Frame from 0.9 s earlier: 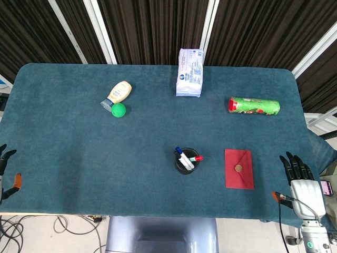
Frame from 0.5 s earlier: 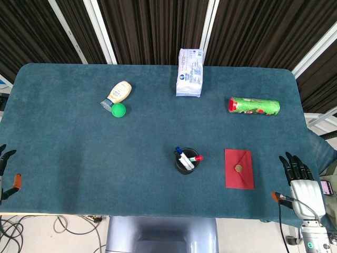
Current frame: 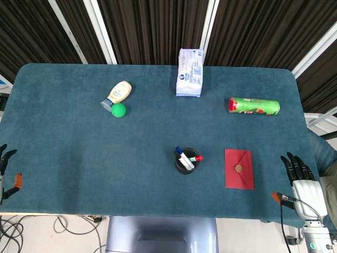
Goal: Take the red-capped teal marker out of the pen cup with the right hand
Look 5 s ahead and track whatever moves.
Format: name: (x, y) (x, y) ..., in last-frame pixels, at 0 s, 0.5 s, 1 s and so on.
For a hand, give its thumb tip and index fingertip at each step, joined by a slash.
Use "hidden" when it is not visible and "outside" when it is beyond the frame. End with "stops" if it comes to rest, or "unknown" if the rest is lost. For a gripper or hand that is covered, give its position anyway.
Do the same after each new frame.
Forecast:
red-capped teal marker: (193, 159) (193, 159) (193, 159) (193, 159) (193, 159) (193, 159) (194, 159) (197, 157) (210, 147) (233, 143) (217, 149)
right robot hand: (273, 193)/(281, 157) (252, 191)/(254, 159) (224, 169)/(222, 148) (204, 161)/(202, 146) (199, 164)/(198, 152) (195, 164)/(194, 155) (197, 162)/(196, 155) (200, 159)/(200, 153) (212, 149)/(213, 143) (235, 144)/(236, 139) (219, 150)/(220, 145)

